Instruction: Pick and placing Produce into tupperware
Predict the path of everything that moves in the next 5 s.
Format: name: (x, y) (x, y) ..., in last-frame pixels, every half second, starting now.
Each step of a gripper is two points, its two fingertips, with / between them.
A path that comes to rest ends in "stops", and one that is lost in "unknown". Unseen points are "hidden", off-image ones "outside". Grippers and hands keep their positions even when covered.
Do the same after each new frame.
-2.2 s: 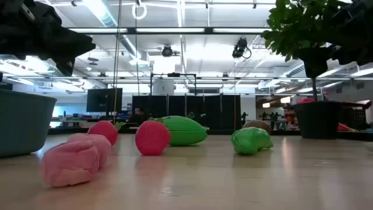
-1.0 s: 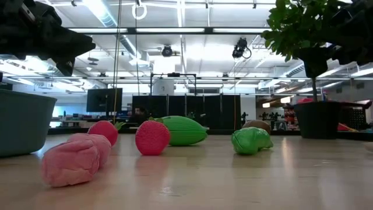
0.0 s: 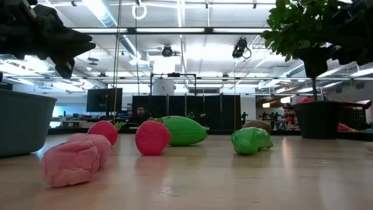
robot's left gripper: (95, 47)/(93, 40) (96, 48)/(94, 41) (95, 45)/(93, 40) (98, 22)/(94, 13) (113, 17)/(108, 3) (119, 27)/(116, 13) (123, 12)/outside (122, 12)/outside stops
robot's right gripper: (314, 35)/(293, 52) (314, 35)/(293, 52) (313, 36)/(293, 52) (312, 35)/(292, 51) (313, 30)/(294, 54) (290, 55)/(285, 74) (268, 52)/(270, 67) (260, 103)/(269, 105) (251, 114)/(261, 115) (237, 111)/(251, 117) (241, 109)/(255, 114)

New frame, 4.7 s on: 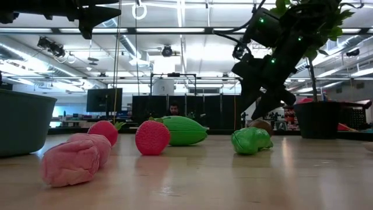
brown toy kiwi: (259, 130) (259, 130) (259, 130) (274, 131) (286, 131) (289, 131) (289, 131) (291, 131) (291, 131) (291, 129) (257, 91)
robot's left gripper: (122, 12)/(120, 0) (122, 16)/(120, 4) (122, 17)/(120, 5) (122, 18)/(120, 6) (122, 19)/(120, 7) (122, 20)/(120, 7) (122, 23)/(121, 11) stops
robot's right gripper: (238, 113)/(252, 119) (244, 112)/(259, 117) (244, 115)/(261, 120) (256, 125)/(274, 127) (266, 131)/(274, 126) (283, 105)/(279, 104) (292, 122)/(283, 118) (298, 141)/(289, 134) (291, 140)/(284, 134) (290, 139)/(286, 134) (247, 87)/(247, 96)

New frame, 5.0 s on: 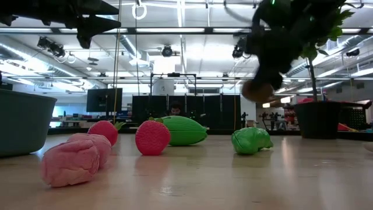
brown toy kiwi: (257, 91) (209, 32) hidden hidden hidden hidden hidden hidden hidden hidden hidden
green toy pepper: (251, 141) (251, 141) (257, 141) (262, 141) (268, 141) stops
robot's left gripper: (122, 25)/(121, 13) (123, 10)/outside outside (118, 28)/(118, 15) (117, 69)/(121, 58) (113, 98)/(120, 89) (112, 88)/(119, 75) (116, 72)/(118, 57) (118, 42)/(117, 22) outside outside
robot's right gripper: (247, 87)/(247, 96) (199, 13)/(195, 37) outside (152, 91)/(155, 97) (211, 96)/(212, 96) (235, 77)/(239, 80) (242, 67)/(244, 70) stops

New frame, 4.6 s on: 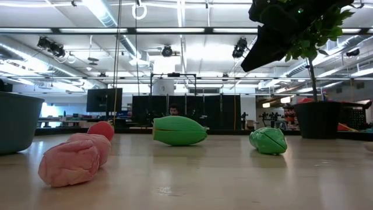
brown toy kiwi: hidden hidden hidden hidden hidden (111, 130) (132, 130) (116, 130) stops
pink wrapped produce: (89, 152) (89, 152) (89, 152) (89, 152) (89, 152) (89, 152) (89, 152) (89, 152) (89, 152) (100, 146) (124, 148)
robot's left gripper: outside outside outside outside outside outside outside (65, 125)/(36, 117) (102, 123)/(82, 112) (101, 147)/(81, 148) (100, 149)/(81, 151)

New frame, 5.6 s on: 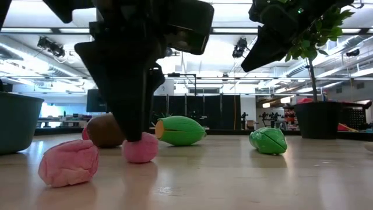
pink wrapped produce: (140, 148) (140, 148) (136, 140) (78, 46) hidden hidden hidden hidden hidden hidden hidden
robot's left gripper: (142, 143)/(135, 144) (140, 164)/(131, 170) (131, 158)/(125, 161) (74, 62)/(67, 60) outside outside outside outside outside outside (102, 17)/outside

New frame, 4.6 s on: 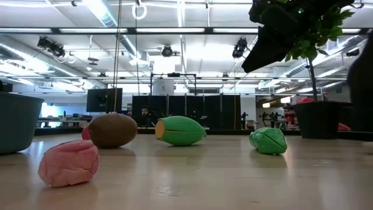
pink wrapped produce: (69, 163) (69, 163) (69, 163) (69, 163) (68, 154) (64, 116) (45, 23) (1, 50) hidden hidden hidden
robot's left gripper: outside (102, 46)/(95, 30) (106, 85)/(90, 59) (77, 149)/(46, 143) (79, 184)/(48, 190) (67, 131)/(59, 129) (61, 22)/(57, 19) outside outside outside (10, 84)/outside

